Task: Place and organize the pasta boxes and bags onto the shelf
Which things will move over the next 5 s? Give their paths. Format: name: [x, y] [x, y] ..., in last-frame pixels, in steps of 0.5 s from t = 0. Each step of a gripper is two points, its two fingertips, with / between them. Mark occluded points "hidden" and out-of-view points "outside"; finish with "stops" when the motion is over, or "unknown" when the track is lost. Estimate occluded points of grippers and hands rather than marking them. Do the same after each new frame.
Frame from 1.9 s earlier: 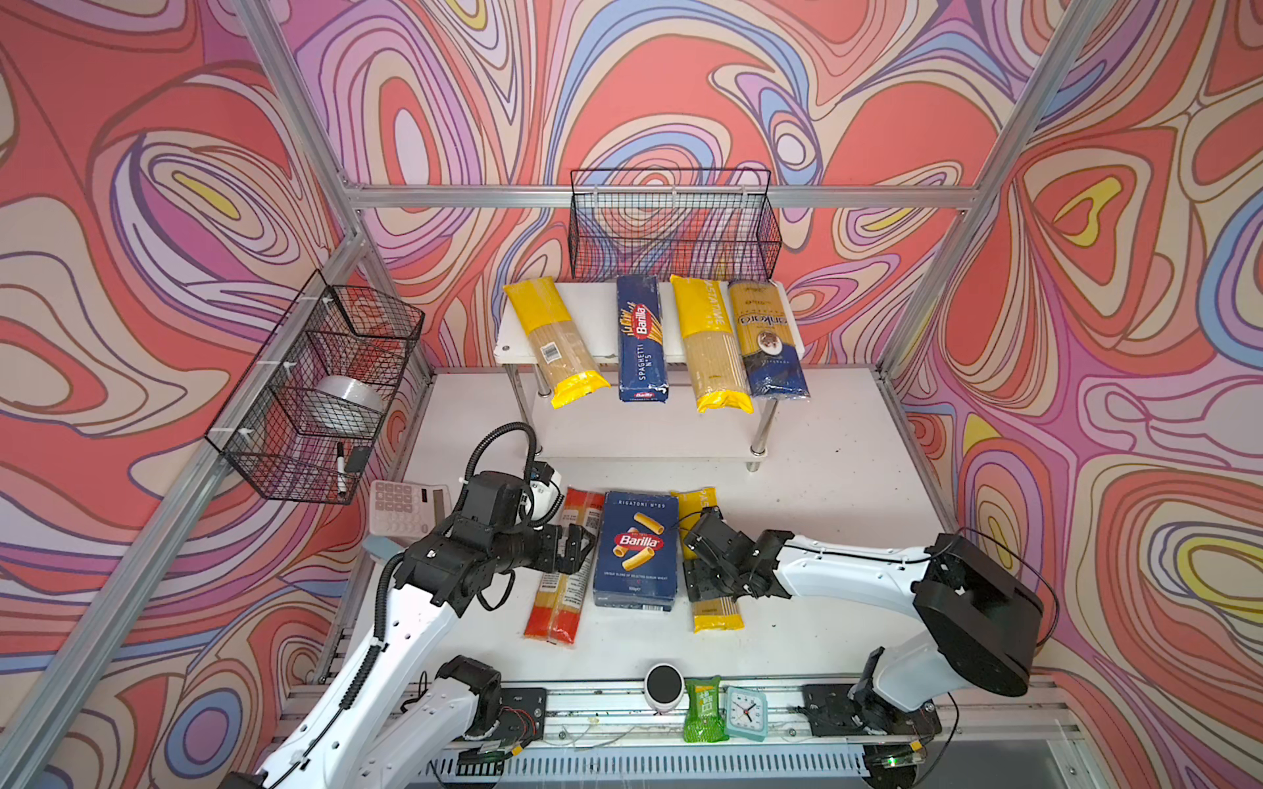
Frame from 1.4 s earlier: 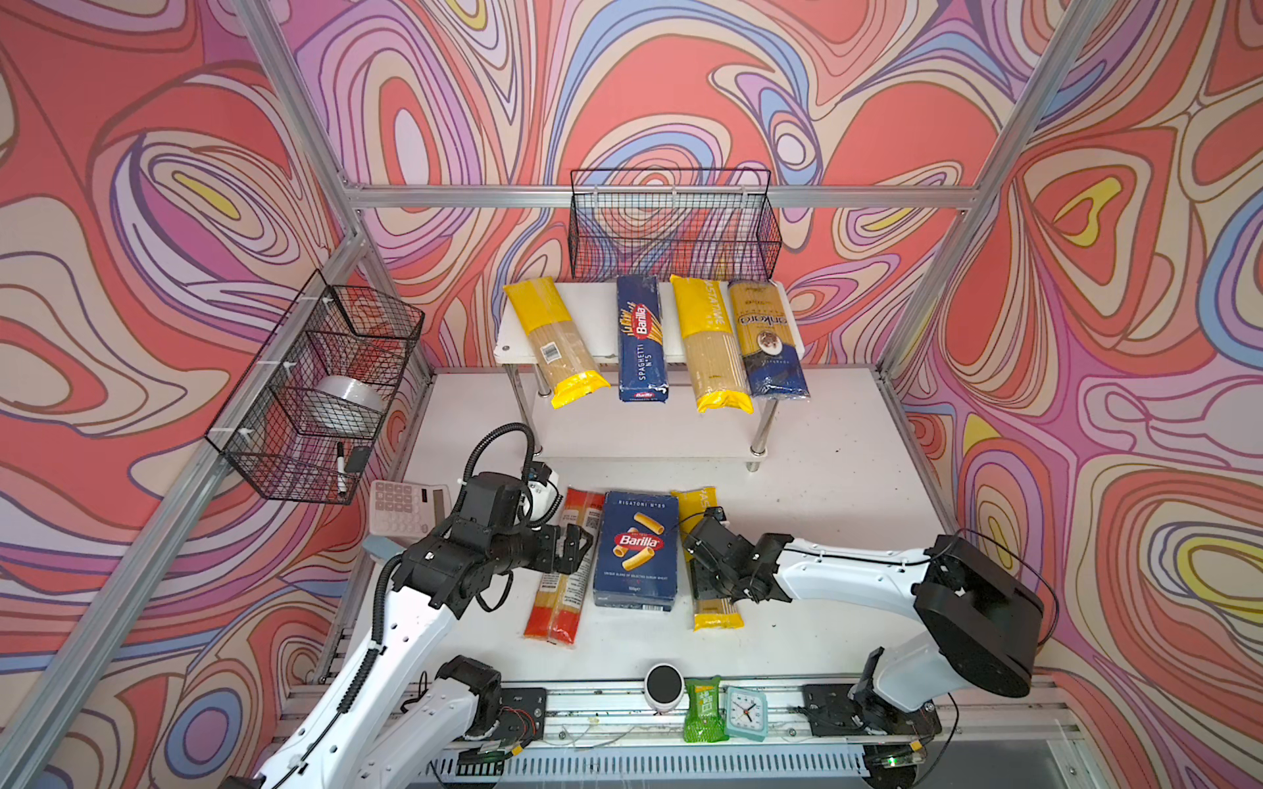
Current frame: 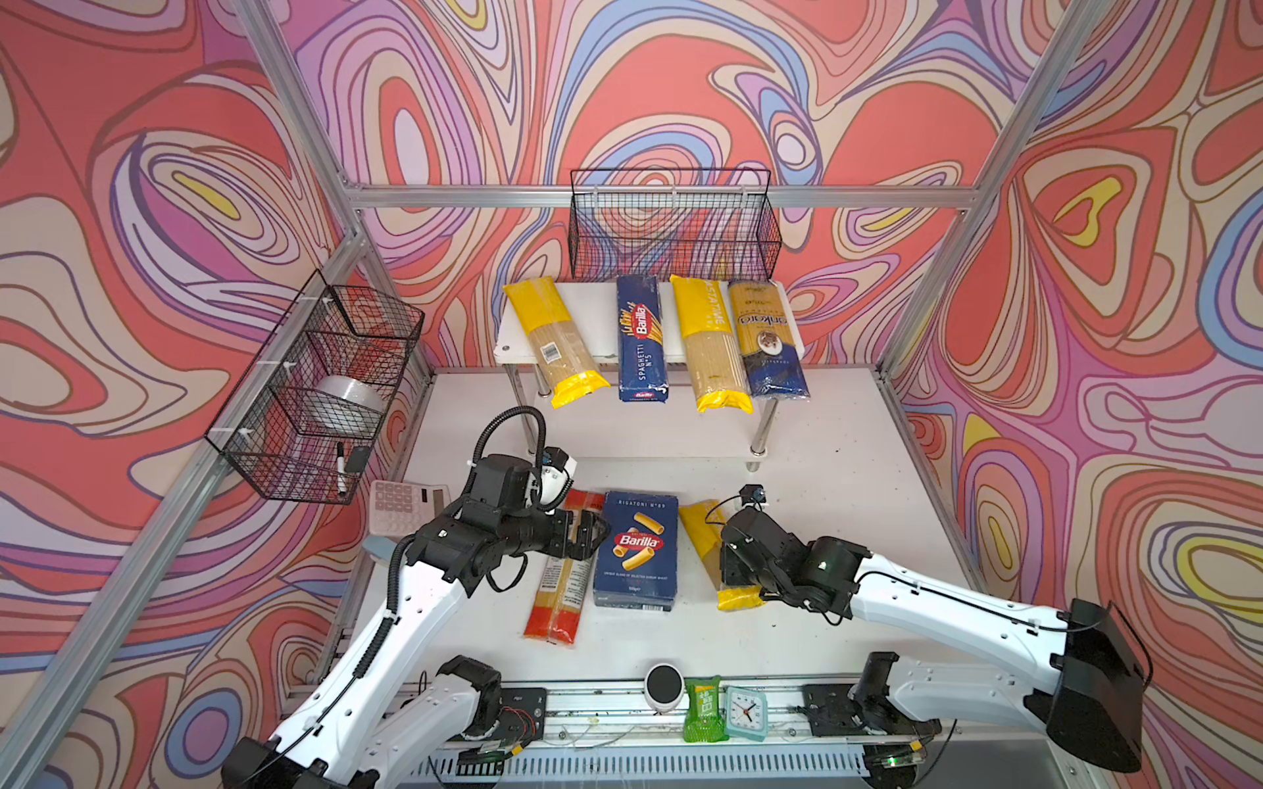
yellow spaghetti bag: [720, 554] [714, 568] [714, 568] [714, 568] [713, 565] [714, 564] [723, 570] [737, 563] [743, 539] [741, 512] [740, 490]
robot's left gripper: [566, 519]/[610, 529] [569, 515]/[613, 526] [560, 534]/[607, 545] [543, 541]/[591, 550] [543, 536]/[591, 545] [549, 537]/[597, 547] [550, 525]/[598, 537] stops
robot's right gripper: [723, 551]/[733, 551] [699, 560]/[730, 558] [691, 580]/[736, 571] [689, 582]/[732, 573] [692, 574]/[723, 568] [701, 567]/[709, 566] [707, 572]/[715, 571] [725, 566]/[734, 566] [733, 543]/[742, 542] [728, 515]/[737, 515] [729, 492]/[738, 492]

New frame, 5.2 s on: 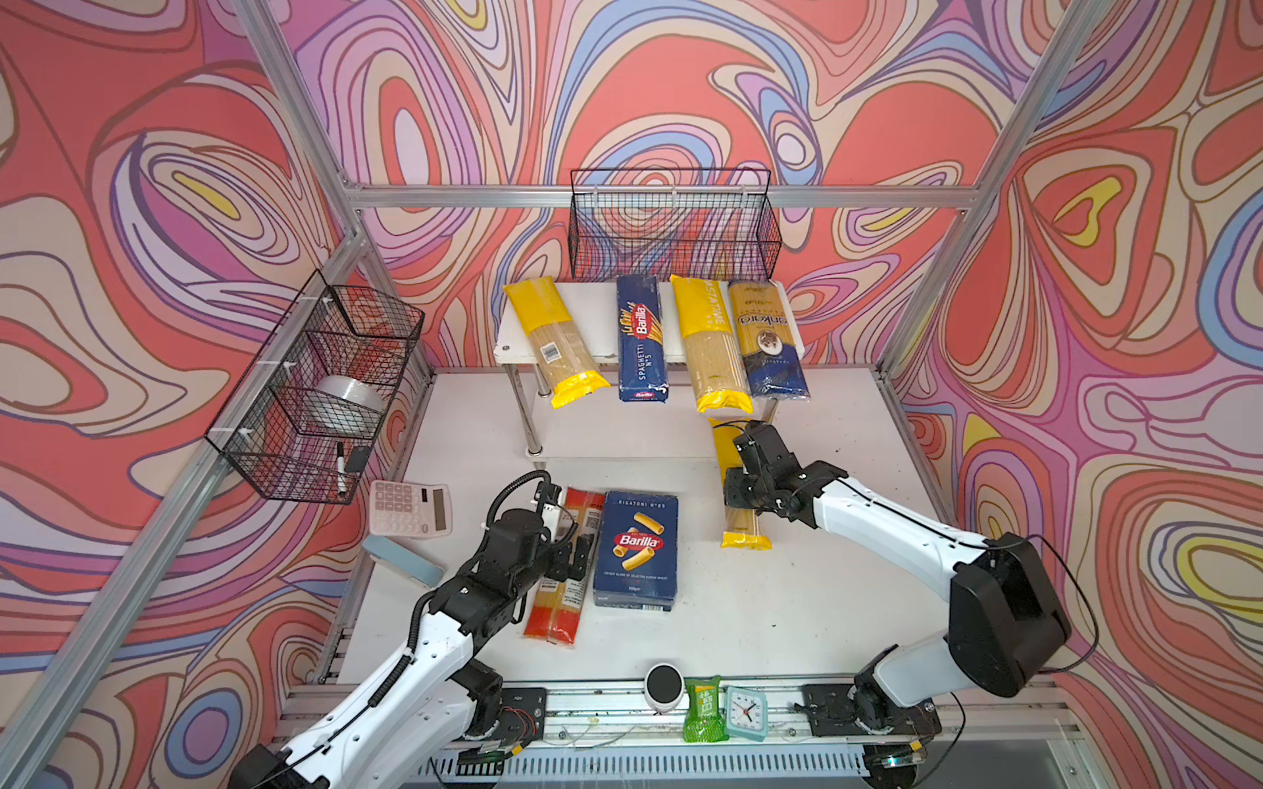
yellow spaghetti bag: [740, 483] [734, 460] [732, 444] stops
robot's right gripper: [730, 486]/[739, 486] [726, 464]/[734, 465] [725, 448]/[733, 449] [724, 445]/[747, 449] [729, 456]/[754, 460] [755, 499]/[771, 504] [743, 536]/[743, 536] [727, 523]/[727, 523] [717, 504]/[717, 504] [713, 499]/[715, 499] [710, 511]/[726, 512]

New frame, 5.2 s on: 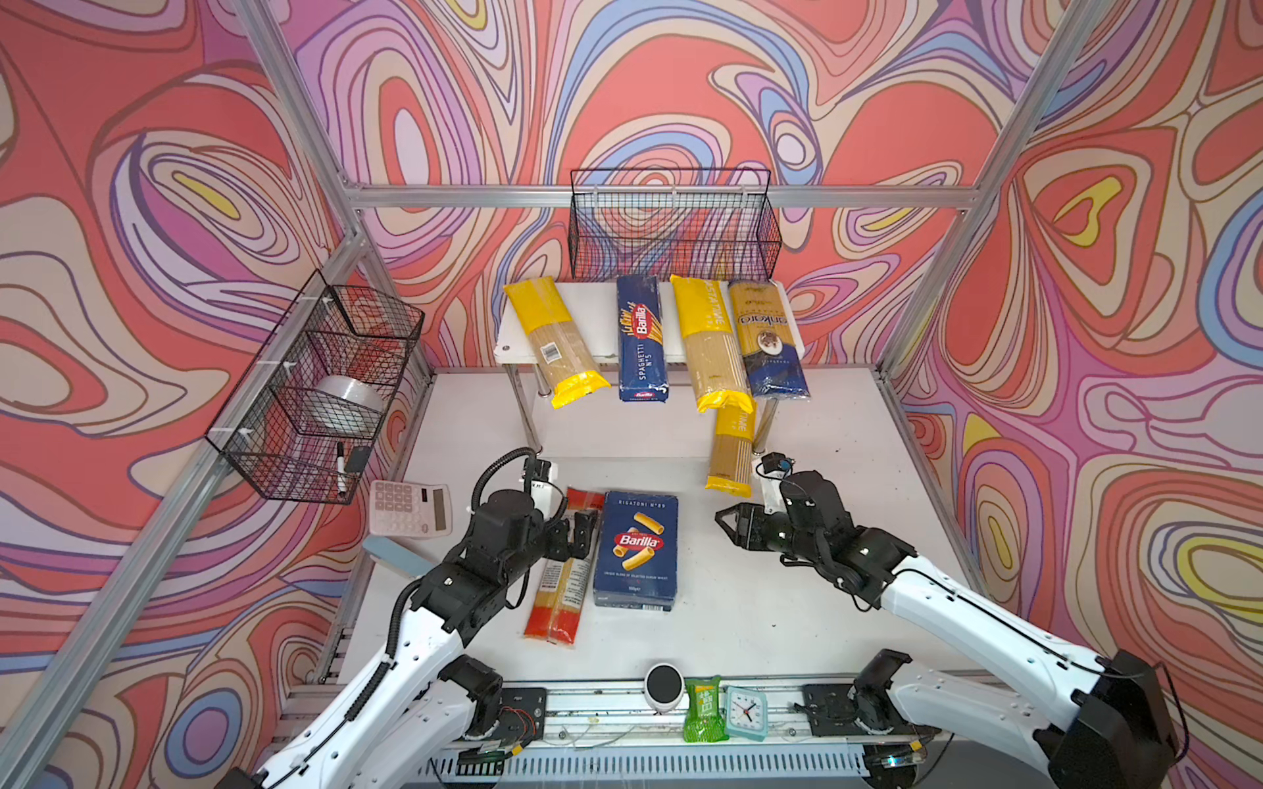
wide blue Barilla pasta box: [637, 548] [637, 548] [642, 547] [663, 540] [673, 539] [675, 538] [675, 538] [675, 538] [677, 542] stops
robot's left gripper: [546, 505]/[596, 514] [561, 558]/[607, 562] [590, 570]/[637, 583] [642, 570]/[690, 596] [699, 567]/[747, 603] [567, 522]/[618, 530] [601, 505]/[645, 521] [620, 503]/[660, 520] [630, 522]/[668, 540] [620, 556]/[660, 577] [621, 554]/[663, 573]
robot's right gripper: [716, 517]/[733, 518] [720, 536]/[737, 537] [729, 552]/[746, 552] [754, 567]/[773, 572] [758, 572]/[778, 579] [742, 577]/[759, 587] [724, 574]/[742, 584] [705, 560]/[725, 568] [696, 555]/[719, 563] stops

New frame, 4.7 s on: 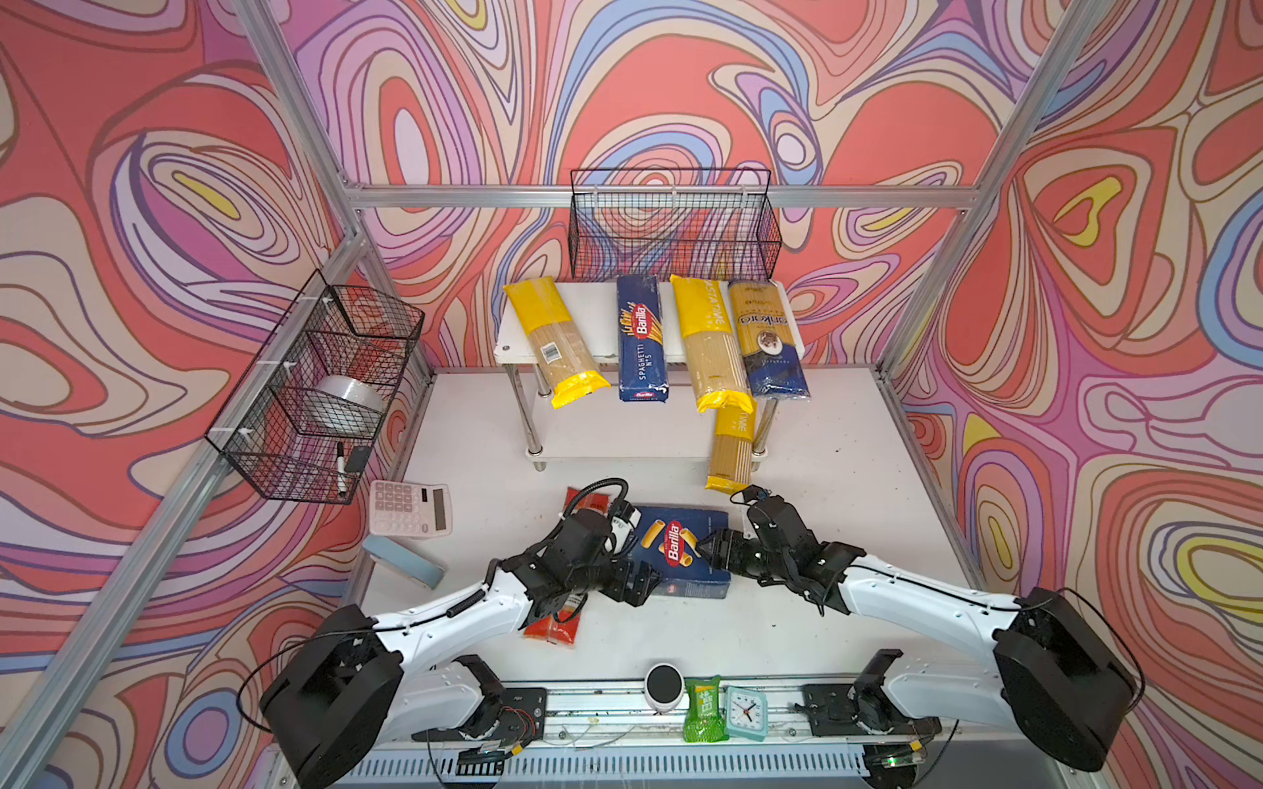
wide blue Barilla pasta box: [675, 550] [675, 550] [673, 544] [669, 538] [667, 518] [663, 497] [655, 477] [656, 457] [662, 445] stops
robot's left gripper: [621, 557]/[661, 577] [624, 552]/[665, 570] [623, 548]/[665, 563] [617, 540]/[661, 554] [614, 520]/[660, 534] [611, 488]/[659, 505] [601, 468]/[648, 479] [601, 454]/[647, 463] [614, 438]/[659, 447] stops
robot's right gripper: [696, 547]/[722, 553] [696, 552]/[721, 559] [686, 546]/[713, 553] [682, 538]/[709, 546] [679, 516]/[706, 522] [670, 497]/[698, 503] [655, 477]/[684, 482] [652, 455]/[681, 459] [668, 437]/[696, 446] [670, 420]/[697, 432] [672, 417]/[700, 431]

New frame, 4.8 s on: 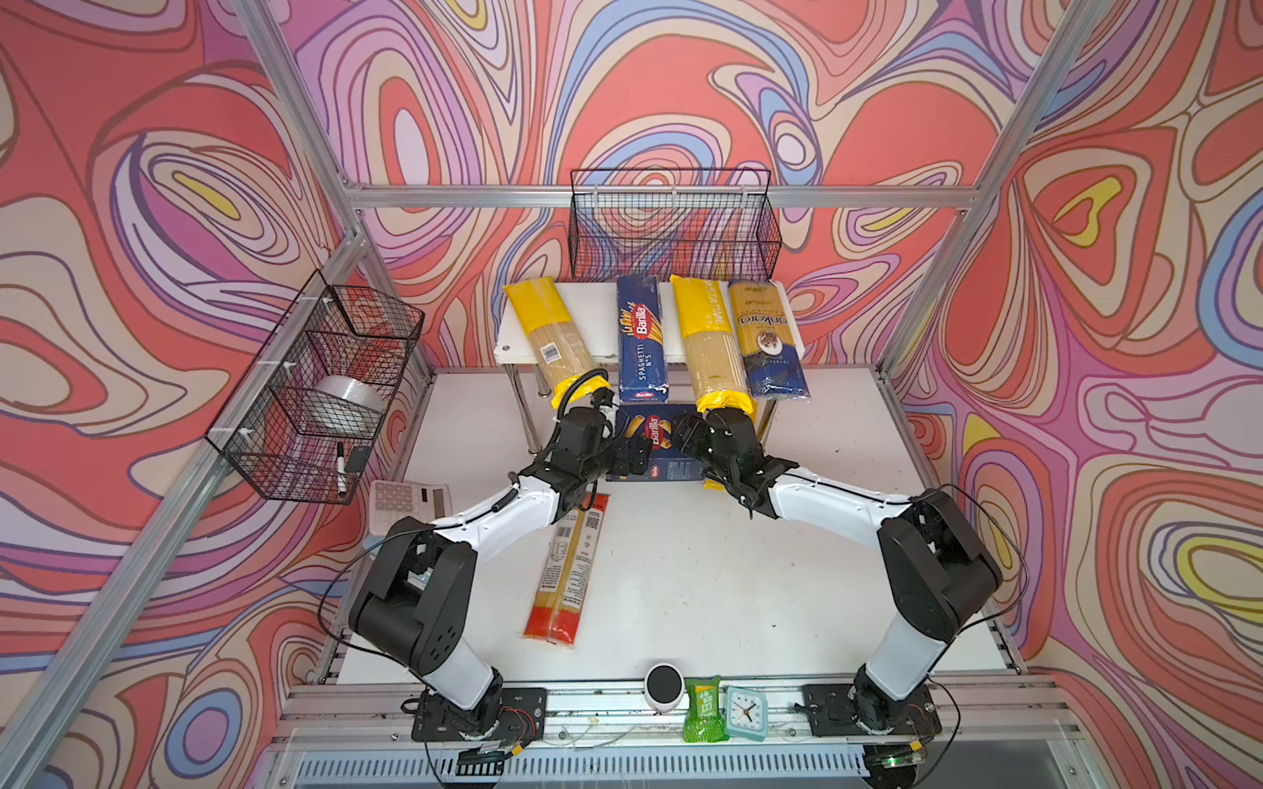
robot's left gripper: [609, 437]/[653, 442] [609, 432]/[654, 437] [609, 442]/[653, 449] [608, 448]/[653, 458] [609, 470]/[656, 482] [553, 522]/[604, 524] [528, 547]/[580, 543] [523, 565]/[574, 557] [518, 569]/[569, 559] [516, 566]/[563, 548] [527, 565]/[571, 548]
robot's right gripper: [671, 419]/[699, 432] [675, 417]/[704, 430] [679, 418]/[709, 431] [686, 440]/[715, 448] [660, 486]/[680, 486] [641, 492]/[641, 492] [621, 478]/[621, 478] [616, 457]/[616, 457] [627, 446]/[629, 446] [633, 470]/[640, 470] [630, 543]/[650, 541]

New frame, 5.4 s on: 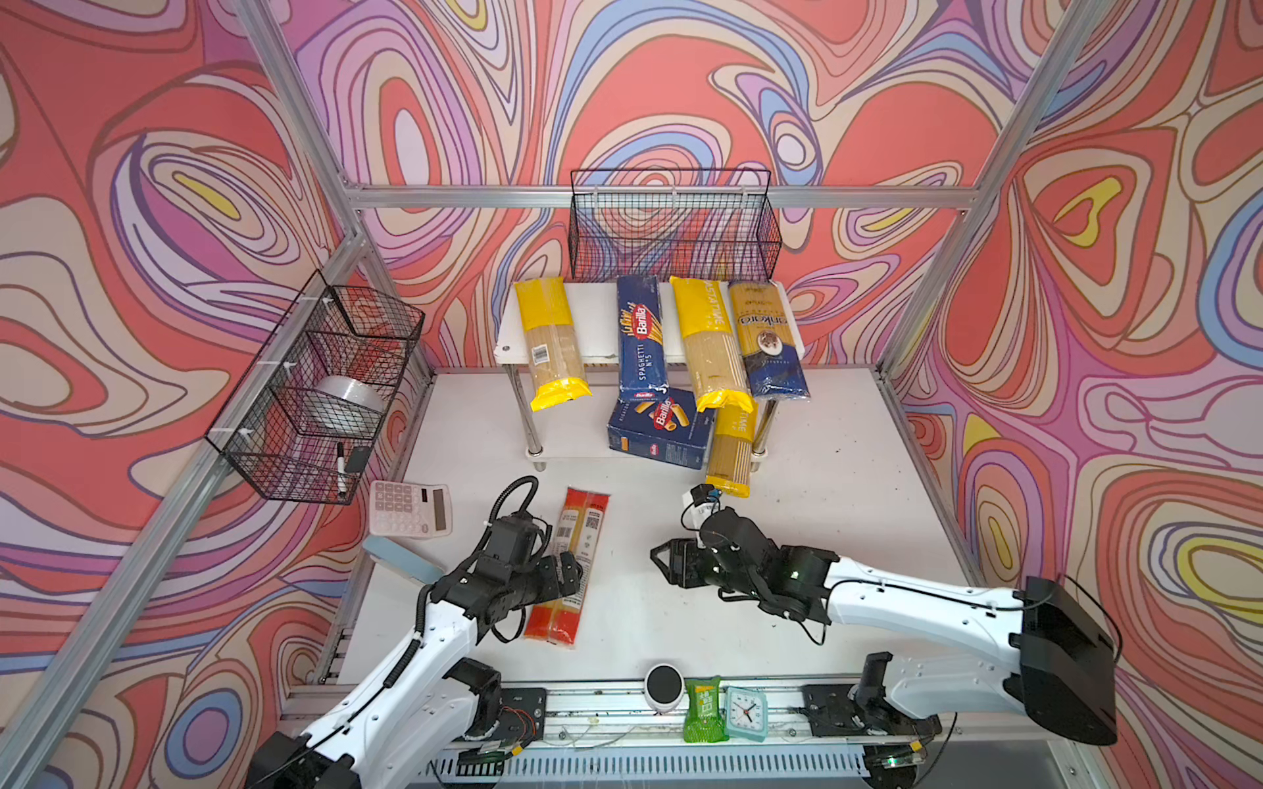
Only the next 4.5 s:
red spaghetti bag: [566, 566] [566, 566] [566, 566] [567, 565] [572, 561] [576, 556] [565, 563] [566, 541] [567, 516] [572, 496]
robot's left gripper: [532, 583]/[579, 570] [532, 575]/[582, 570] [541, 583]/[592, 584] [538, 585]/[589, 586] [554, 578]/[587, 579] [571, 572]/[584, 572] [556, 580]/[571, 581] [555, 553]/[570, 554] [559, 526]/[573, 526] [566, 509]/[580, 509]
robot's right gripper: [652, 554]/[675, 552] [715, 559]/[740, 558] [740, 561]/[764, 562] stops

